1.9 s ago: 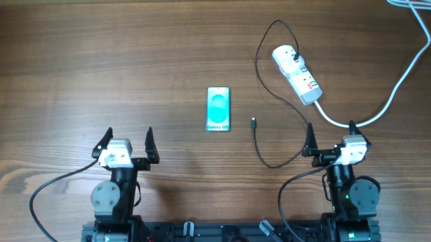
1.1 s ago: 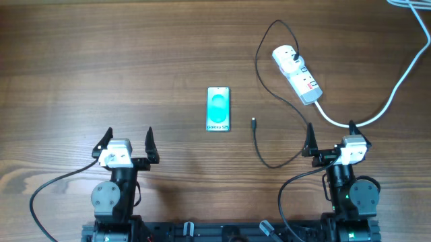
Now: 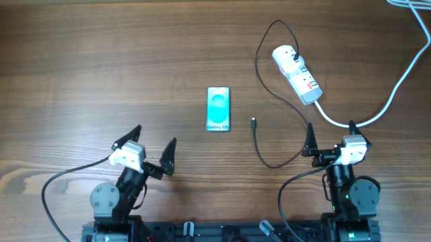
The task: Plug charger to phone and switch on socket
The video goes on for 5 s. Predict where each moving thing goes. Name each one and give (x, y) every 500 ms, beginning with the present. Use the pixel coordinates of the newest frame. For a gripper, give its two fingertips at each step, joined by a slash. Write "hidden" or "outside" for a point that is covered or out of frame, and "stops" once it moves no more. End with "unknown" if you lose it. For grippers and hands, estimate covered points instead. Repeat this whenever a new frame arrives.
robot's left gripper: (142, 126)/(174, 138) (134, 122)/(170, 147) (101, 121)/(146, 155) (156, 85)/(184, 72) (187, 104)/(222, 96) (194, 96)/(228, 92) (201, 95)/(232, 92) (203, 100)/(233, 97) (203, 100)/(233, 97) stops

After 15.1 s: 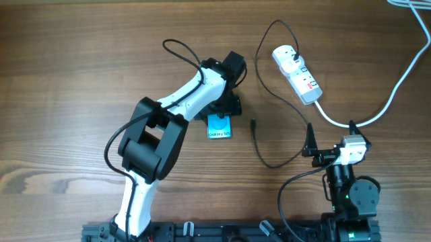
blue-screen Galaxy phone: (219, 116) (219, 116) (219, 116) (218, 116) (217, 117) (211, 118) (208, 118) (211, 120) (212, 121) (211, 122) (210, 124)
robot's left gripper: (203, 118)/(231, 115) (208, 118)/(232, 116) (209, 118)/(231, 116) (209, 118)/(229, 116) (208, 118)/(228, 116) (203, 119)/(223, 117) (199, 119)/(219, 115) (200, 120)/(221, 117) (198, 125)/(226, 122) (200, 126)/(224, 123) (201, 127)/(221, 125)

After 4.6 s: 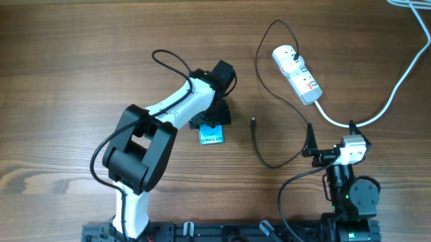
blue-screen Galaxy phone: (210, 122) (210, 124) (207, 116) (218, 98) (217, 81) (205, 76) (210, 78) (215, 80) hidden hidden hidden
robot's left gripper: (200, 127)/(222, 124) (201, 129)/(221, 126) (199, 119)/(219, 112) (215, 108)/(226, 91) (216, 91)/(217, 69) (205, 87)/(205, 62) (213, 90)/(214, 66) stops
robot's right gripper: (310, 124)/(349, 121) (310, 124)/(349, 121) (310, 124)/(349, 121) (310, 124)/(349, 121) (301, 126)/(335, 118) (319, 127)/(338, 136) (287, 109)/(319, 110) (226, 97)/(266, 91) (196, 94)/(231, 90) (202, 84)/(226, 83) (201, 84)/(223, 81)

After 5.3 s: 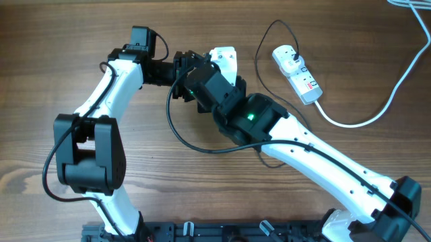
blue-screen Galaxy phone: hidden hidden hidden (222, 71) (219, 73) hidden hidden (209, 69) (182, 78) (144, 89) (140, 91)
robot's left gripper: (215, 90)/(217, 66) (215, 90)/(217, 66) (215, 89)/(217, 65) (215, 85)/(216, 63) (215, 82)/(216, 65) (215, 81)/(216, 66) (216, 76)/(216, 71) (216, 72)/(216, 71) (205, 74)/(205, 74) (141, 89)/(141, 88) (139, 90)/(140, 89)
robot's right gripper: (204, 81)/(223, 80) (207, 80)/(220, 79) (216, 78)/(217, 78) (224, 71)/(224, 72) (222, 77)/(223, 78) (216, 76)/(217, 77) (215, 75)/(215, 78) (202, 54)/(223, 84) (294, 75)/(330, 92) (259, 114)/(281, 118) (251, 128)/(265, 128)

